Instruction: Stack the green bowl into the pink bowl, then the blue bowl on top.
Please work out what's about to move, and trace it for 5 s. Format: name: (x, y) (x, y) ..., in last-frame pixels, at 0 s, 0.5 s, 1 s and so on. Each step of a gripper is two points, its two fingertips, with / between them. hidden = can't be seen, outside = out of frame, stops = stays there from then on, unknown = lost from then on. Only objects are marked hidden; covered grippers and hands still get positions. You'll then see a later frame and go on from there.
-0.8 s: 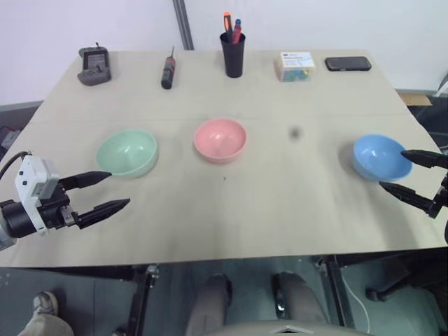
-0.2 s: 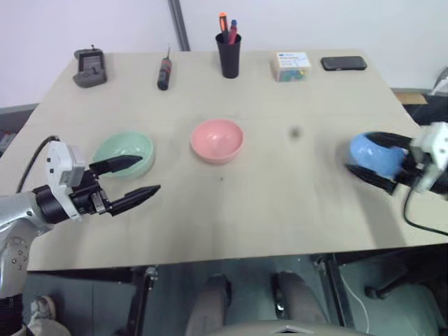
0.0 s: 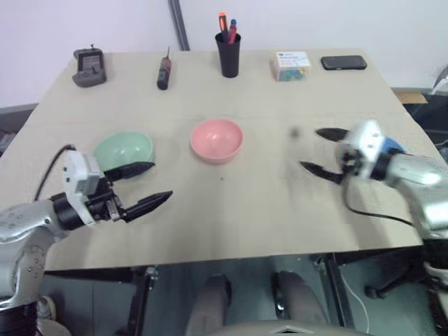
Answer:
pink bowl: (220, 141) (220, 141) (232, 141) (247, 148) (251, 160) stops
green bowl: (126, 153) (126, 153) (126, 153) (126, 153) (126, 153) (126, 153) (145, 139) (202, 124) (239, 141) (252, 155) (252, 155)
blue bowl: (382, 158) (382, 158) (382, 158) (382, 158) (382, 158) (382, 158) (382, 158) (382, 158) (382, 158) (377, 154) (351, 134)
left gripper: (155, 164)/(173, 192) (151, 178)/(171, 206) (153, 176)/(173, 204) (155, 172)/(175, 199) (148, 161)/(173, 185) (133, 160)/(148, 177) (151, 154)/(160, 164) (204, 148)/(209, 153) (229, 145)/(233, 162) (224, 143)/(231, 172) (211, 138)/(223, 169)
right gripper: (315, 131)/(299, 162) (237, 133)/(233, 166) (242, 152)/(240, 169) (250, 173)/(252, 177) (257, 170)/(262, 201) (266, 133)/(258, 172) (288, 127)/(274, 166) (323, 133)/(303, 168) (359, 146)/(334, 173) (374, 152)/(349, 170) (345, 143)/(324, 154)

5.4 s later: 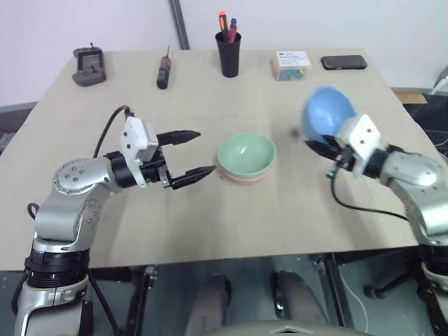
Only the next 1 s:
blue bowl: (330, 118) (252, 142) (252, 149)
left gripper: (201, 134)/(216, 167) (178, 140)/(196, 168) (177, 146)/(197, 174)
right gripper: (321, 136)/(305, 141) (248, 147)/(240, 166) (318, 136)/(300, 166)

